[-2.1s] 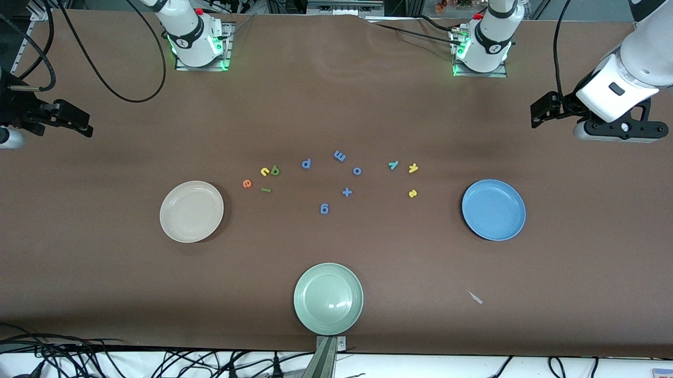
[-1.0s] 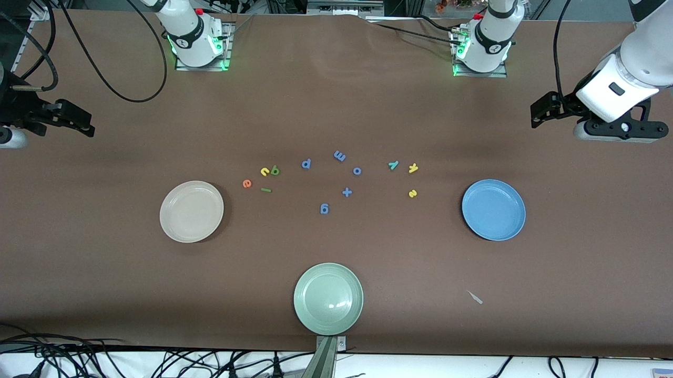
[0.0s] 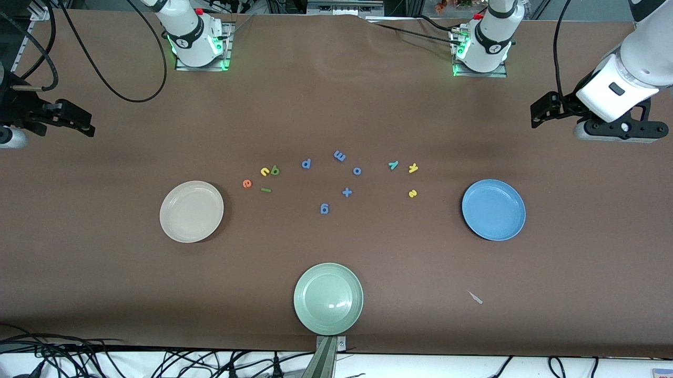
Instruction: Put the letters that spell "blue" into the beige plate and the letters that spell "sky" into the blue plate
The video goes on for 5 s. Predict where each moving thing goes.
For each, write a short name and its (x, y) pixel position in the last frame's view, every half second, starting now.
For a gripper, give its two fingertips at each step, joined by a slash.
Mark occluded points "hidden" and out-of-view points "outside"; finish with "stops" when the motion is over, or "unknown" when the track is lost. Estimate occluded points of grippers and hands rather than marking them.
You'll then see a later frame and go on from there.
robot's left gripper: (534, 123)/(576, 126) (534, 123)/(576, 126) (532, 123)/(573, 125) (523, 119)/(565, 120) (520, 116)/(562, 118) (471, 145)/(508, 150) (437, 164)/(467, 179) (411, 169)/(433, 187) (410, 180)/(426, 201) (407, 185)/(420, 204) (410, 193)/(415, 200)
robot's right gripper: (47, 132)/(92, 133) (48, 132)/(92, 133) (49, 132)/(93, 133) (52, 132)/(95, 133) (49, 132)/(92, 133) (47, 136)/(89, 138) (91, 138)/(131, 135) (137, 162)/(173, 160) (181, 178)/(213, 179) (204, 186)/(232, 190) (224, 183)/(251, 190)

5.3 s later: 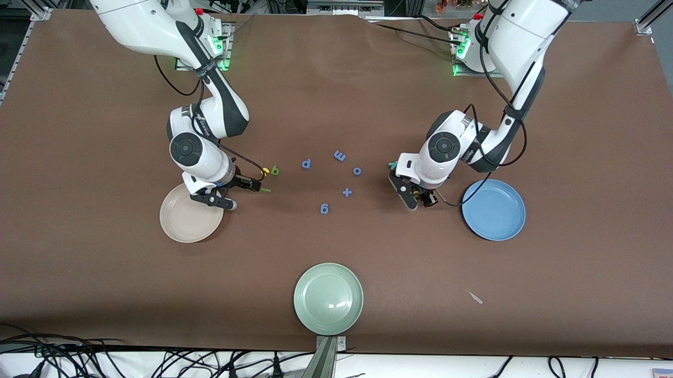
yellow letter k: hidden (413, 168) (413, 168) (413, 168) hidden (413, 168) (413, 168) (413, 168) (422, 173) (458, 185) hidden
robot's left gripper: (414, 191)/(418, 197) (455, 183)/(462, 190) (485, 187)/(495, 198) (458, 170)/(474, 194) (424, 161)/(438, 185) (404, 153)/(418, 175) (407, 155)/(420, 176) (413, 166)/(418, 173) (421, 169)/(425, 176) (456, 176)/(461, 183) (478, 181)/(484, 190)
robot's right gripper: (228, 182)/(254, 189) (229, 181)/(253, 188) (234, 183)/(253, 188) (239, 185)/(248, 188) (239, 187)/(247, 189) (213, 190)/(221, 192) (191, 194)/(206, 195) (208, 192)/(227, 195) (248, 191)/(265, 197) (254, 192)/(271, 199) (255, 190)/(271, 197)

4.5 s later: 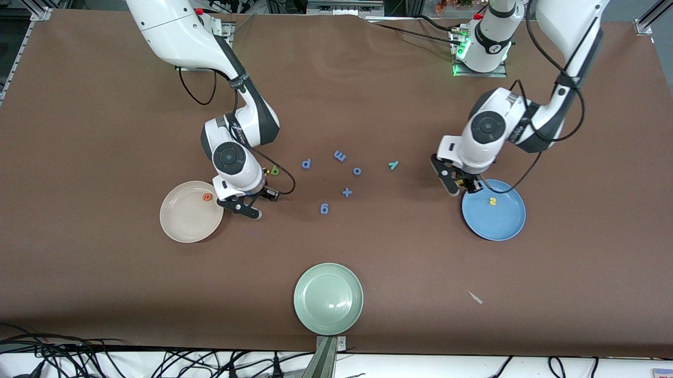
yellow letter k: (462, 186) hidden hidden (486, 207) stops
robot's left gripper: (459, 177)/(464, 185) (478, 181)/(484, 191) (459, 167)/(476, 190) (411, 150)/(432, 168) (392, 150)/(412, 167) (386, 155)/(404, 169) (384, 160)/(401, 172) (384, 159)/(400, 171) (393, 166)/(398, 170) (411, 168)/(418, 172) (468, 189)/(473, 195)
robot's right gripper: (254, 192)/(271, 199) (255, 190)/(271, 197) (258, 189)/(272, 195) (261, 189)/(270, 193) (253, 188)/(263, 192) (214, 192)/(225, 194) (191, 195)/(209, 198) (204, 191)/(224, 195) (240, 176)/(258, 184) (251, 171)/(267, 179) (251, 170)/(267, 177)

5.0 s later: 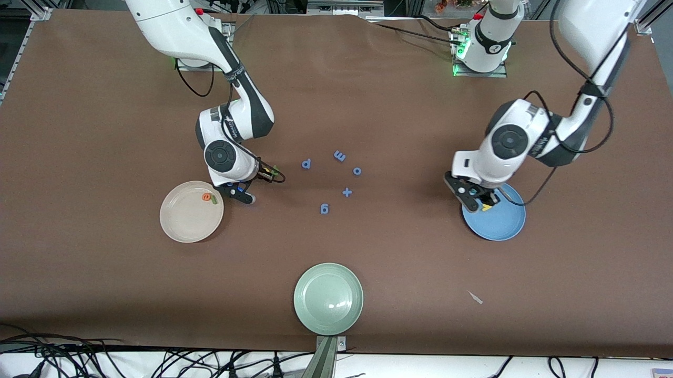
robot's left gripper: (471, 190)/(477, 196) (484, 191)/(497, 207) (486, 169)/(510, 194) (487, 144)/(524, 160) (546, 137)/(590, 143) (560, 135)/(603, 135) (560, 124)/(605, 125) (558, 128)/(601, 125) (556, 126)/(598, 123) (551, 124)/(594, 122) (541, 122)/(584, 121)
robot's right gripper: (251, 170)/(267, 177) (254, 170)/(269, 176) (260, 172)/(268, 175) (258, 172)/(265, 175) (214, 181)/(223, 183) (186, 192)/(197, 194) (195, 189)/(214, 193) (244, 175)/(263, 182) (264, 169)/(282, 176) (265, 167)/(281, 174) (270, 169)/(279, 173)

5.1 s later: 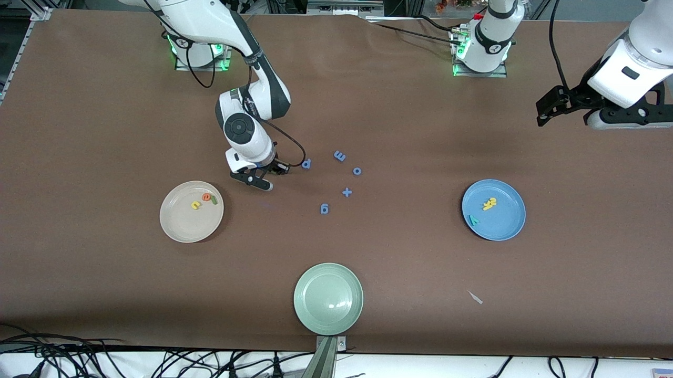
robot's right gripper: (271, 170)/(278, 172) (250, 176)/(257, 178) (193, 195)/(201, 195) (168, 199)/(193, 199) (163, 200)/(195, 199) (137, 204)/(175, 202) (118, 186)/(157, 185) (77, 165)/(116, 163) (73, 140)/(112, 138) (66, 136)/(106, 134) (52, 124)/(94, 122)

